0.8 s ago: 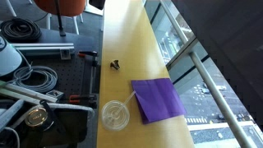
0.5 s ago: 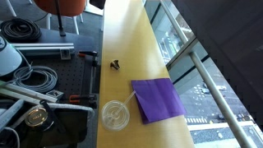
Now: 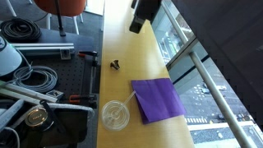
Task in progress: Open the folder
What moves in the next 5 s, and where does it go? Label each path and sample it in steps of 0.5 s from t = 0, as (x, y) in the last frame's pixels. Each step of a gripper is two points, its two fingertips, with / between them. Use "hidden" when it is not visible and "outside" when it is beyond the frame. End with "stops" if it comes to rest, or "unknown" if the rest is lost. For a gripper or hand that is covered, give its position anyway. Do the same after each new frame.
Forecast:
purple folder: (157, 100) (157, 100) (157, 100) (157, 100) (157, 100) (157, 100) (160, 102) (163, 105) (165, 109) (165, 113) (166, 118)
gripper: (135, 32)/(135, 11) (167, 55)/(166, 34) (173, 94)/(174, 71) (160, 118)/(162, 95) (149, 124)/(151, 103) (147, 125)/(149, 105) (149, 123)/(149, 112) (152, 119)/(152, 119) (183, 115)/(183, 115) (200, 96)/(199, 96) (174, 85)/(174, 85)

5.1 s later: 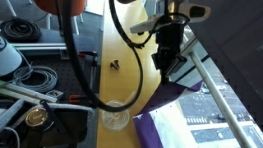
purple folder: (166, 119) (163, 114) (159, 108) (155, 88) (155, 90) (155, 89) (155, 89) (155, 94) (153, 99) stops
gripper: (166, 84)/(166, 84) (150, 75)/(150, 75) (142, 62)/(142, 62) (141, 48)/(141, 48) (139, 54)/(139, 54) (138, 53)/(137, 53) (134, 52)/(134, 52) (130, 53)/(130, 53) (127, 55)/(127, 55) (129, 54)/(128, 54) (130, 55)/(127, 52)

